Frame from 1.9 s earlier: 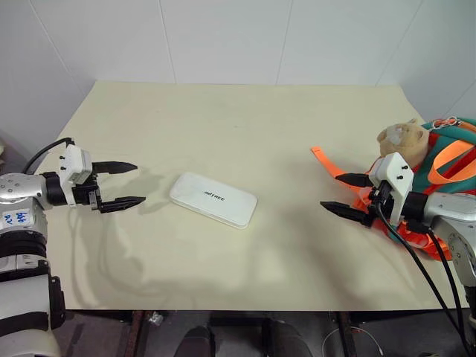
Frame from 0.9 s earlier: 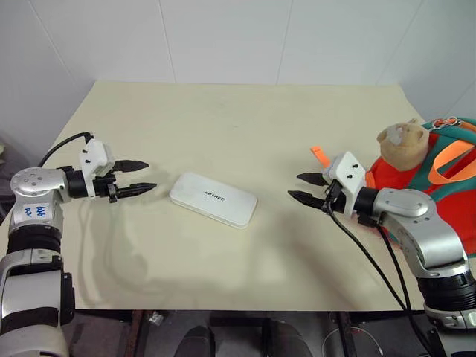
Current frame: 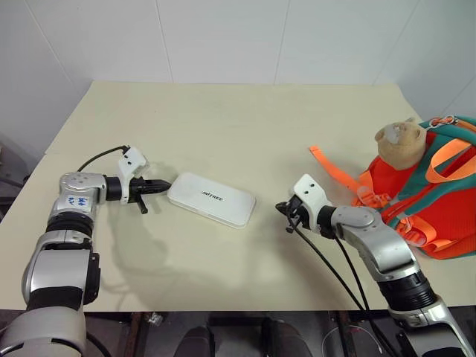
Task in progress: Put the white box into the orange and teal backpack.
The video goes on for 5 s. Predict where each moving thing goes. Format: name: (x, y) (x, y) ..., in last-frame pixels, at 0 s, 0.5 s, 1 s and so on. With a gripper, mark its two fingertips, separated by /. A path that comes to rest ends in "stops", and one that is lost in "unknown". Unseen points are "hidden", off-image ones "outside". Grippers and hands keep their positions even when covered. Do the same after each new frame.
white plastic box: (213, 200) (215, 201) (222, 209) (223, 226) (220, 227) (219, 230) (217, 231) (214, 229) (212, 233) stops
tan plush keychain: (403, 144) (403, 144) (403, 144) (403, 144) (398, 144) (394, 143) stops
left gripper: (170, 184)/(171, 186) (175, 185)/(175, 188) (180, 201)/(180, 204) (187, 227)/(187, 231) (184, 232)/(183, 235) (173, 233)/(173, 236) (169, 238)/(169, 241) (174, 242)/(173, 245) (164, 245)/(163, 248) (147, 238)/(146, 240) (161, 235)/(161, 237)
right gripper: (277, 205)/(275, 207) (261, 208)/(259, 210) (267, 211)/(265, 213) (271, 223)/(270, 225) (269, 226)/(268, 228) (267, 226)/(266, 228) (266, 227)/(265, 230) (264, 230)/(262, 232) (263, 232)/(262, 234) (267, 230)/(266, 232) (265, 228)/(264, 230)

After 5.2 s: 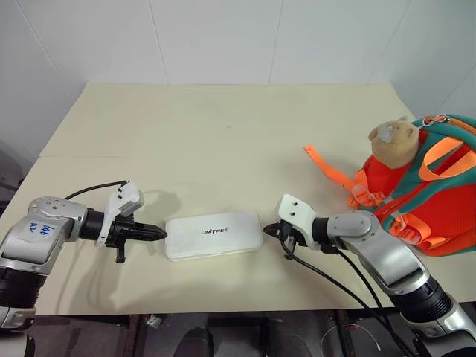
white plastic box: (212, 236) (215, 234) (221, 232) (223, 232) (223, 232) (223, 232) (223, 232) (223, 232) (223, 232) (223, 231) (223, 227)
left gripper: (167, 234)/(167, 236) (165, 232)/(165, 235) (174, 229)/(174, 232) (172, 222)/(174, 228) (158, 206)/(168, 218) (149, 199)/(165, 216) (149, 217)/(165, 231) (163, 226)/(177, 236) (173, 226)/(185, 230) (183, 228)/(194, 229) (190, 224)/(199, 222)
right gripper: (264, 228)/(263, 230) (264, 226)/(264, 228) (268, 227)/(267, 229) (277, 223)/(273, 230) (290, 209)/(280, 227) (292, 202)/(277, 224) (289, 205)/(275, 228) (283, 208)/(271, 233) stops

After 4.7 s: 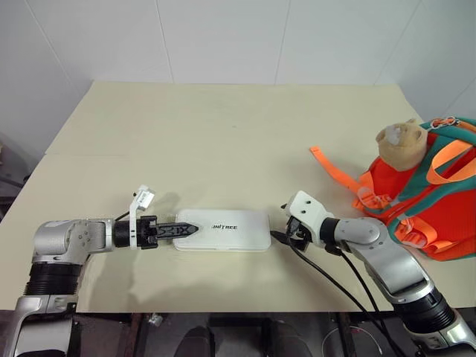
white plastic box: (222, 230) (224, 225) (226, 222) (220, 215) (219, 205) (225, 195) (230, 188) (227, 190) (225, 193) (221, 195) (206, 189)
orange and teal backpack: (437, 187) (437, 187) (437, 187) (437, 187) (437, 188) (438, 189) (439, 190) (438, 187) (435, 183) (426, 177) (400, 173)
tan plush keychain: (402, 146) (402, 146) (402, 146) (402, 146) (403, 146) (405, 147) (406, 147) (405, 144) (401, 138) (389, 131) (349, 132)
left gripper: (189, 229)/(199, 228) (190, 220)/(199, 218) (192, 215)/(200, 212) (187, 208)/(194, 205) (186, 200)/(192, 196) (190, 192)/(196, 186) (193, 186)/(199, 179) (192, 187)/(197, 181) (189, 189)/(196, 183) (185, 190)/(191, 185) (171, 185)/(176, 179)
right gripper: (280, 207)/(270, 233) (283, 206)/(272, 232) (286, 206)/(275, 231) (311, 198)/(294, 220) (360, 197)/(335, 214) (416, 203)/(385, 216) (456, 203)/(422, 212) (434, 191)/(399, 198) (408, 181)/(383, 184) (374, 176)/(364, 175) (332, 180)/(325, 178)

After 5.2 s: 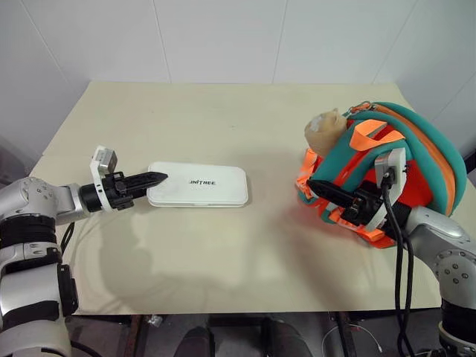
white plastic box: (197, 184) (189, 177) (180, 170) (174, 158) (170, 144) (184, 154) (185, 151) (193, 150) (213, 158) (222, 158) (214, 145)
orange and teal backpack: (385, 171) (362, 187) (334, 208) (319, 216) (319, 210) (318, 206) stops
tan plush keychain: (326, 133) (299, 164) (268, 201) (259, 219) (265, 215) (268, 213) (268, 213) (267, 208) (271, 209) (272, 216) (274, 224)
left gripper: (163, 181)/(168, 176) (154, 175)/(159, 169) (146, 169)/(150, 161) (135, 157)/(140, 151) (118, 139)/(125, 140) (125, 144)/(133, 153) (129, 137)/(136, 149) (147, 133)/(150, 146) (169, 137)/(172, 152) (178, 126)/(181, 147) (166, 106)/(168, 134)
right gripper: (313, 183)/(306, 182) (305, 219)/(299, 222) (297, 262)/(292, 272) (300, 279)/(296, 291) (305, 267)/(303, 278) (306, 257)/(303, 267) (306, 260)/(303, 270) (304, 258)/(302, 268) (303, 254)/(300, 263) (300, 252)/(297, 261) (298, 251)/(296, 260)

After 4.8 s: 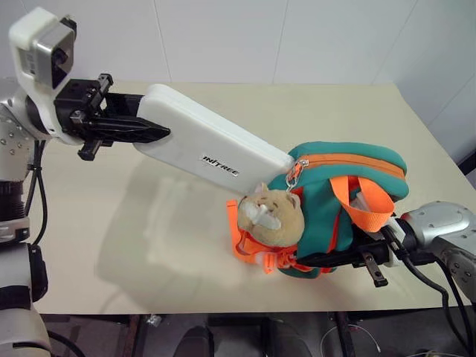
white plastic box: (216, 144) (211, 147) (212, 156) (231, 158) (261, 174) (298, 194) hidden hidden hidden hidden hidden
orange and teal backpack: (323, 205) (318, 207) (312, 200) (310, 200) (309, 199) (310, 199) (310, 200) (308, 198) (307, 197) stops
tan plush keychain: (271, 217) (278, 235) (269, 214) (259, 206) (253, 202) (250, 199) (254, 208) (251, 205) (248, 202) stops
left gripper: (168, 106)/(170, 132) (163, 105)/(165, 137) (174, 121)/(176, 145) (193, 127)/(195, 147) (225, 144)/(225, 162) (265, 164)/(261, 181) (277, 172)/(267, 198) (267, 163)/(257, 198) (230, 152)/(223, 192) (228, 158)/(228, 200) (237, 168)/(244, 213)
right gripper: (298, 252)/(296, 261) (298, 250)/(296, 259) (293, 247)/(291, 256) (283, 244)/(281, 253) (278, 242)/(276, 251) (277, 243)/(275, 252) (276, 243)/(274, 252) (276, 241)/(274, 250) (276, 239)/(274, 248) stops

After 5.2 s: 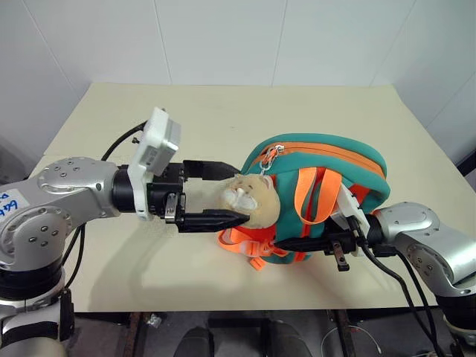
orange and teal backpack: (303, 196) (304, 196) (305, 196) (302, 196) (293, 197) (292, 196) (295, 196) (293, 193) (290, 190) (295, 191) (300, 193)
tan plush keychain: (249, 201) (251, 199) (251, 196) (215, 169) (180, 184) (186, 197) (196, 209) (198, 214) (199, 217) (203, 213) (206, 210)
left gripper: (241, 173)/(250, 218) (242, 179)/(251, 217) (244, 182)/(252, 207) (207, 156)/(215, 179) (177, 172)/(179, 191) (186, 186)/(185, 202) (196, 197)/(192, 214) (199, 203)/(195, 219) (191, 198)/(188, 217) (171, 173)/(172, 200) (151, 155)/(155, 187)
right gripper: (276, 236)/(274, 245) (276, 236)/(273, 245) (275, 237)/(273, 246) (276, 237)/(274, 246) (278, 237)/(276, 246) (278, 237)/(276, 246) (279, 235)/(277, 244) (279, 232)/(277, 241) (291, 224)/(288, 237) (323, 209)/(315, 234) (361, 197)/(351, 229)

